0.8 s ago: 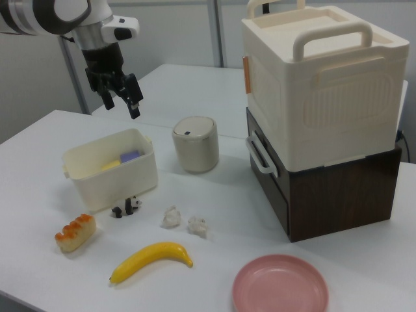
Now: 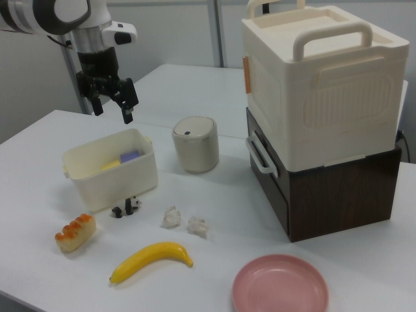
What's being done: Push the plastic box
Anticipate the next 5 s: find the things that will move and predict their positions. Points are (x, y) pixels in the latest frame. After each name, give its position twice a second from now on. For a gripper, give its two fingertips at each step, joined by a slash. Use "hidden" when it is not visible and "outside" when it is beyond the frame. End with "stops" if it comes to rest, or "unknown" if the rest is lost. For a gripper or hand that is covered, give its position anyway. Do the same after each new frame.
cream plastic box: (112, 170) (112, 170) (112, 170) (112, 170) (112, 170) (112, 170) (111, 168) (111, 163) (111, 159) (112, 156) (113, 153)
gripper: (129, 122)/(102, 115) (128, 129)/(94, 128) (122, 161)/(87, 170) (128, 180)/(96, 190) (130, 178)/(99, 189) (129, 178)/(98, 188) (127, 176)/(97, 186) (126, 171)/(97, 181) (126, 161)/(98, 171) (129, 160)/(102, 169) (132, 155)/(105, 163)

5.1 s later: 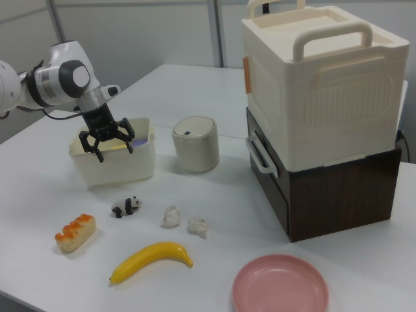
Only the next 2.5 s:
gripper: (132, 153)/(105, 162) (131, 147)/(104, 156) (130, 127)/(103, 136) (129, 101)/(100, 98) (134, 108)/(108, 102) (130, 108)/(105, 100)

